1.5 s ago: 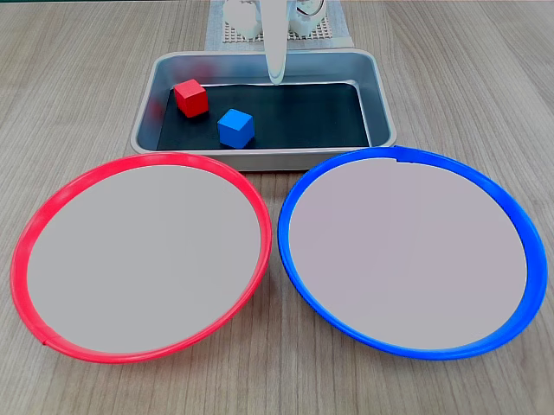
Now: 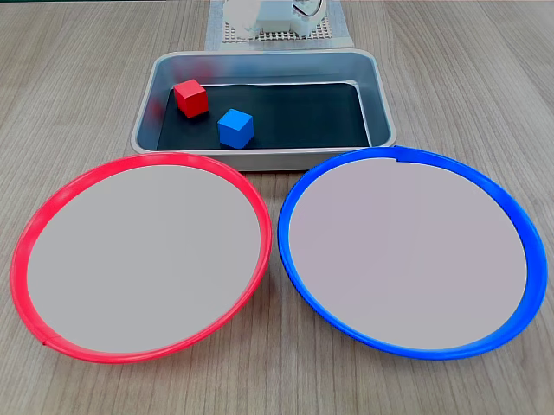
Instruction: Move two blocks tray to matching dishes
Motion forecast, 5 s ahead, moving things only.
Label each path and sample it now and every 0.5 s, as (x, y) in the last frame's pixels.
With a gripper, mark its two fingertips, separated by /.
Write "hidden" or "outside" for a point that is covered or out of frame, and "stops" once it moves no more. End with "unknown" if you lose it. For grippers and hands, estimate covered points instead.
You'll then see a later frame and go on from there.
blue block: (235, 129) (234, 129) (251, 121) (341, 107) (377, 207) (405, 286) stops
red block: (190, 99) (190, 99) (190, 99) (190, 99) (190, 99) (190, 99) (190, 99) (194, 98) (223, 88) (207, 136) (181, 199)
white robot gripper: outside (213, 99)/(256, 107) (232, 120)/(268, 124) (310, 90)/(355, 89) outside outside (158, 77)/(185, 69) (173, 102)/(210, 91) (200, 92)/(243, 90) (225, 79)/(258, 79) (249, 66)/(269, 66)

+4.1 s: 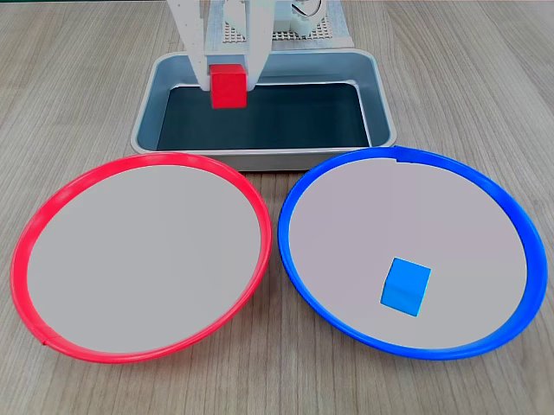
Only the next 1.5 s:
red block: (229, 86) (202, 149) (175, 212) (149, 275)
white robot gripper: (205, 90)/(249, 90) (230, 76)/(260, 76) (254, 63)/(271, 63) (279, 49)/(282, 49)

